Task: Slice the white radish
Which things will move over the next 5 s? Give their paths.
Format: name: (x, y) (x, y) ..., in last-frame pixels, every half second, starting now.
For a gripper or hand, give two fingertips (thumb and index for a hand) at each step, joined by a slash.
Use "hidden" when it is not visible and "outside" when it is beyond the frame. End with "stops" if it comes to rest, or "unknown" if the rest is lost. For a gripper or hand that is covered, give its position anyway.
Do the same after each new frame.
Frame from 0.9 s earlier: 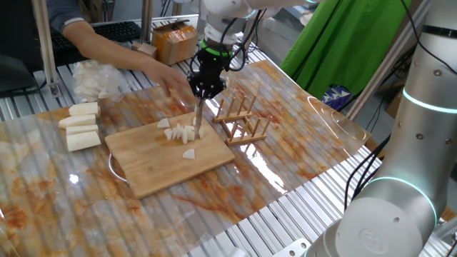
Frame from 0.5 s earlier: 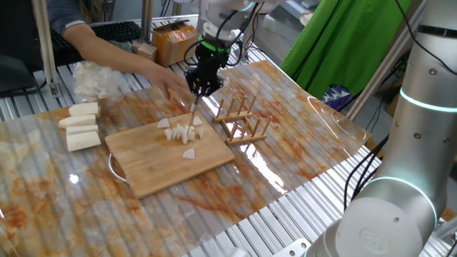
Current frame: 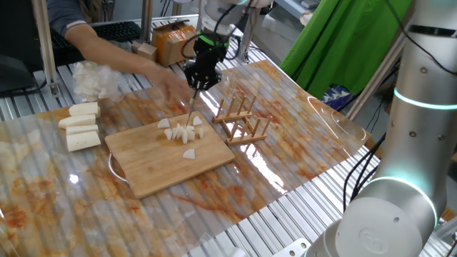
steel cleaver knife: (192, 104) (195, 101) (201, 104) (210, 101) (225, 96) (230, 96) (233, 98) (237, 100) (237, 103) (236, 107) (236, 110)
human hand: (168, 101)/(186, 108) (160, 91)/(178, 97) outside outside outside outside outside outside outside outside outside
gripper: (194, 97)/(194, 97) (195, 94)/(196, 94) (197, 95)/(198, 95) (201, 94)/(202, 94) (215, 90)/(215, 90) (229, 88)/(229, 88) (234, 91)/(234, 91) (233, 94)/(233, 94) (232, 97)/(232, 97) (230, 101)/(231, 101) (230, 104)/(230, 104)

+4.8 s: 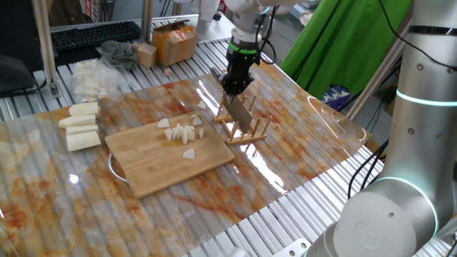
steel cleaver knife: (236, 109) (236, 113) (234, 118) (232, 122) stops
gripper: (230, 102)/(230, 102) (230, 106)/(230, 106) (229, 110)/(229, 110) (228, 114)/(228, 114) (226, 116)/(227, 116) (226, 116)/(227, 116) (222, 116)/(230, 115) (222, 111)/(236, 109) (224, 106)/(238, 102) (221, 103)/(230, 100) (215, 105)/(215, 105)

